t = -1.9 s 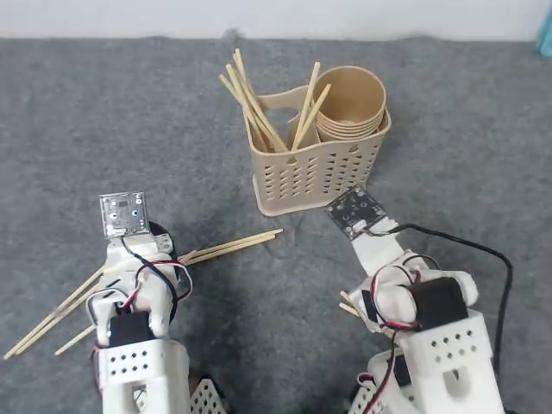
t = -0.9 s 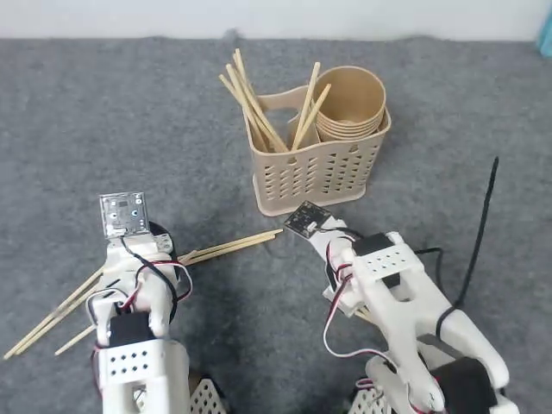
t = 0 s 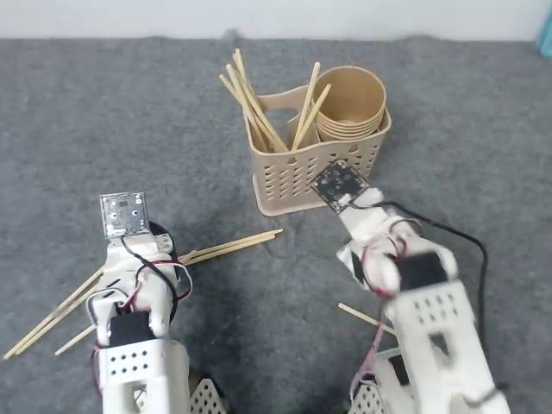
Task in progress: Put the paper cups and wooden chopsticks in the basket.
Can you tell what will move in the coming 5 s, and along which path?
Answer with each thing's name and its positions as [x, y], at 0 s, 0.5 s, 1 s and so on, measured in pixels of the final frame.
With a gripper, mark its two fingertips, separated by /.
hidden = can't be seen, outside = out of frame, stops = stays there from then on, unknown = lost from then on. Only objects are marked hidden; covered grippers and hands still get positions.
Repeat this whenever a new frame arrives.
wooden chopstick: hidden [376, 241] [354, 162] [331, 94] [302, 103] [294, 130] [301, 135] [306, 138] stops
left gripper: [145, 224]/[154, 223] [145, 224]/[154, 223] [145, 224]/[154, 223] [145, 224]/[154, 223] [144, 223]/[153, 222] [144, 223]/[153, 222] [144, 223]/[153, 222] [142, 224]/[151, 224] [137, 229]/[147, 229] [132, 234]/[143, 234] [98, 224]/[112, 229]
right gripper: [363, 260]/[370, 254] [372, 178]/[381, 177] [398, 114]/[410, 116] [373, 33]/[385, 35] [322, 50]/[333, 51] [326, 116]/[341, 118] [380, 172]/[402, 174] [413, 211]/[437, 213] [416, 225]/[436, 228] [419, 239]/[434, 244] [419, 241]/[434, 247]

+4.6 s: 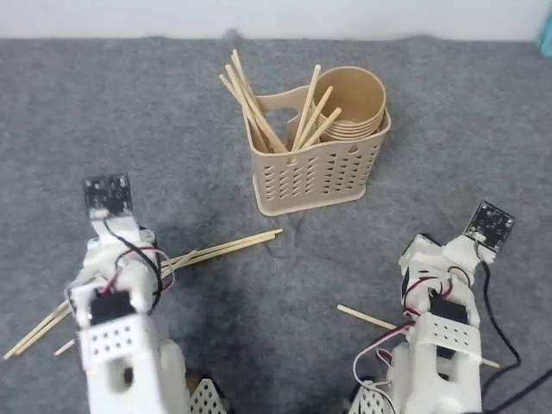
wooden chopstick: [70, 299] [70, 299] [70, 299] [70, 299] [70, 299] [70, 296] [62, 293] [69, 281] [88, 261] [108, 241] [146, 167]
wooden chopstick: [84, 298] [84, 298] [84, 298] [84, 298] [83, 297] [82, 296] [71, 297] [64, 297] stops
left gripper: [131, 235]/[142, 235] [90, 221]/[105, 227] [88, 232]/[106, 243] [101, 244]/[118, 255] [106, 250]/[121, 260] [112, 253]/[120, 259] [112, 254]/[118, 258] [109, 236]/[116, 240] [108, 208]/[114, 210] [106, 179]/[113, 180] [111, 105]/[118, 105]

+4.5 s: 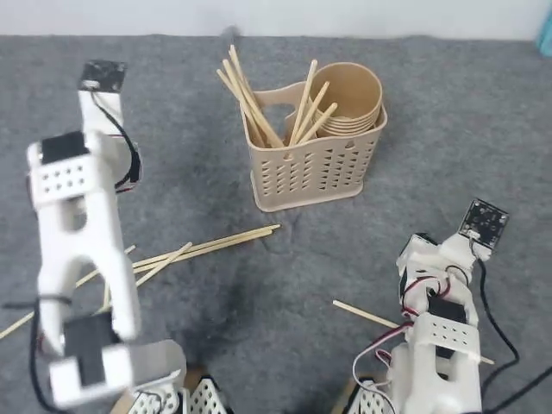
wooden chopstick: [108, 241] [146, 167] [183, 93] [216, 78] [245, 101] [268, 119] [293, 101] [302, 107] stops
left gripper: [106, 179]/[113, 180] [111, 105]/[118, 105] [115, 30]/[124, 30] [151, 17]/[160, 17] [208, 47]/[217, 46] [252, 71]/[263, 70] [210, 80]/[246, 80] [103, 128]/[139, 121] [103, 231]/[131, 237] [106, 257]/[131, 267] [102, 261]/[124, 271]

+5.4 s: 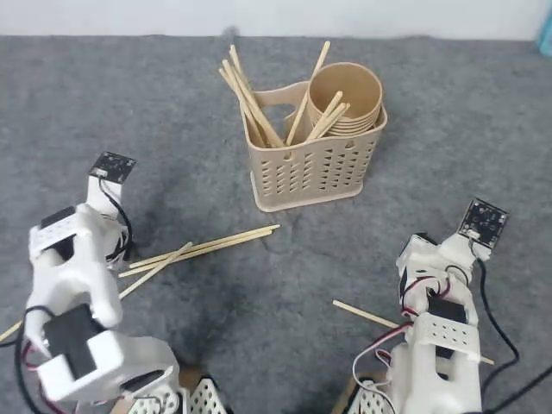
wooden chopstick: [63, 295] [81, 328] [53, 333] [48, 327] [64, 304] [147, 199] [200, 102] [242, 68] [256, 107] [252, 110] [252, 110]
wooden chopstick: [122, 295] [133, 301] stops
left gripper: [98, 261]/[118, 271] [113, 262]/[120, 266] [101, 253]/[108, 257] [95, 248]/[102, 251] [95, 222]/[102, 224] [123, 122]/[132, 121] [158, 46]/[167, 45] [198, 18]/[207, 18] [228, 47]/[239, 46] [205, 73]/[223, 73] [143, 134]/[167, 130]

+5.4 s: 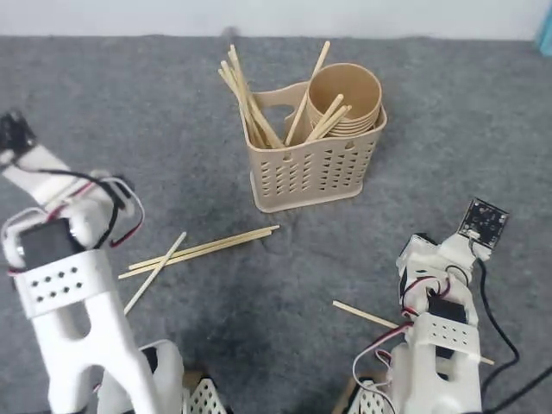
left gripper: [93, 183]/[122, 175] [107, 226]/[130, 216] [121, 268]/[138, 256] [123, 273]/[142, 261] [123, 269]/[143, 257] [124, 268]/[146, 253] [126, 270]/[151, 251] [124, 277]/[156, 261] [123, 275]/[157, 261] [123, 271]/[159, 269] [126, 265]/[158, 278]

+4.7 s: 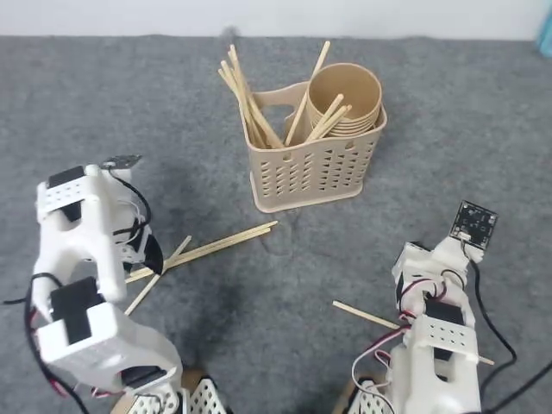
wooden chopstick: [310, 138] [310, 138] [305, 132] [300, 126] stops
wooden chopstick: [302, 107] [302, 107] [303, 102] [304, 98] stops
wooden chopstick: [251, 110] [251, 110] [254, 102] [257, 93] stops
wooden chopstick: [204, 248] [204, 248] [173, 228] [142, 207] [127, 203] [123, 211] [119, 219] [117, 222] [117, 222] [116, 220] [95, 219]
wooden chopstick: [196, 256] [196, 258] [166, 241] [135, 225] [122, 223] [120, 230] [117, 238] stops
beige plastic basket: [311, 148] [311, 148] [309, 142] [307, 137] stops
left gripper: [123, 269]/[160, 274] [129, 263]/[157, 281] [107, 258]/[131, 274] [85, 252]/[106, 266] [79, 236]/[100, 248] [85, 213]/[108, 223] [91, 190]/[115, 199] [126, 171]/[150, 179] [131, 167]/[156, 174] [135, 166]/[142, 169] [107, 155]/[114, 157]

